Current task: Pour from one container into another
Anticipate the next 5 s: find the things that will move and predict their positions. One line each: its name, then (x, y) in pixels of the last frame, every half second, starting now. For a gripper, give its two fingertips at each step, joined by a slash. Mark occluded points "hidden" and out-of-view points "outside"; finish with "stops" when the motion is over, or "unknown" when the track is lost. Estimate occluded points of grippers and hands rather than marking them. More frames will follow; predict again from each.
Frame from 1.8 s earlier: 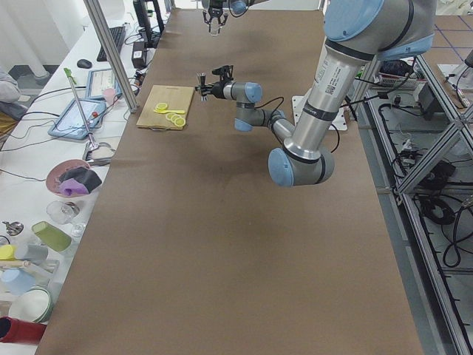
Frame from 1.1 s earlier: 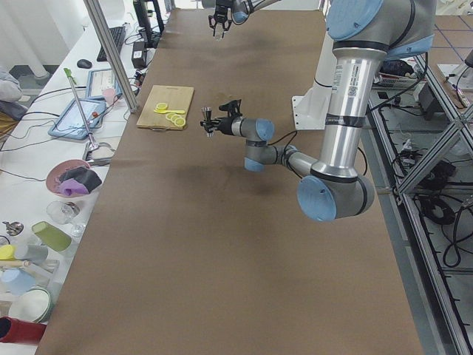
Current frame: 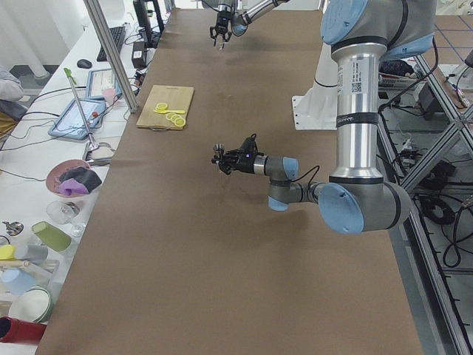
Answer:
steel jigger: (220, 159) (224, 165) (227, 171) (229, 178) (228, 184) (216, 186) (206, 188) (202, 189) stops
small clear glass cup: (220, 43) (221, 47) (223, 52) (225, 55) (227, 58) stops
robot's left gripper: (211, 160)/(213, 157) (221, 167)/(223, 164) (223, 175)/(224, 172) (223, 182)/(223, 178) (222, 189)/(222, 185) (210, 193)/(210, 189) (199, 194)/(198, 190) (194, 195)/(193, 192) (194, 196)/(193, 192) (195, 198)/(193, 188) (199, 196)/(196, 179)
robot's right gripper: (224, 51)/(216, 49) (222, 57)/(215, 55) (224, 60)/(217, 58) (228, 63)/(221, 61) (231, 64)/(224, 63) (232, 66)/(225, 64) (233, 67)/(226, 65) (235, 66)/(223, 64) stops

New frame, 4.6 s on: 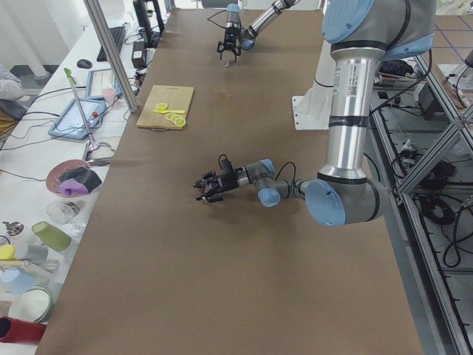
robot's left gripper: (196, 199)/(194, 188) (200, 195)/(197, 178) (218, 189)/(216, 172) (227, 183)/(227, 167) (222, 169)/(226, 154) (205, 167)/(215, 152) (192, 188)/(204, 171) (195, 222)/(205, 202) (204, 258)/(208, 232) (212, 284)/(217, 256) (214, 289)/(219, 260)
robot's right gripper: (236, 66)/(223, 63) (233, 66)/(220, 64) (230, 65)/(217, 62) (228, 64)/(215, 61) (228, 62)/(214, 59) (218, 46)/(205, 43) (201, 35)/(190, 30) (192, 30)/(187, 23) (194, 26)/(196, 19) (207, 24)/(212, 17) (225, 21)/(229, 15)

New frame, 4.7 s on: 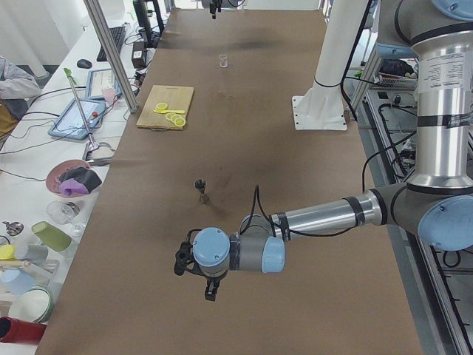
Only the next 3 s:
robot's left gripper: (214, 290)/(220, 262) (213, 282)/(218, 254) (206, 270)/(209, 242) (199, 263)/(202, 235) (201, 261)/(205, 233) (203, 262)/(207, 234) (207, 259)/(211, 232)
robot's right gripper: (215, 23)/(220, 17) (228, 19)/(233, 13) (230, 13)/(234, 7) (233, 10)/(235, 4) stops

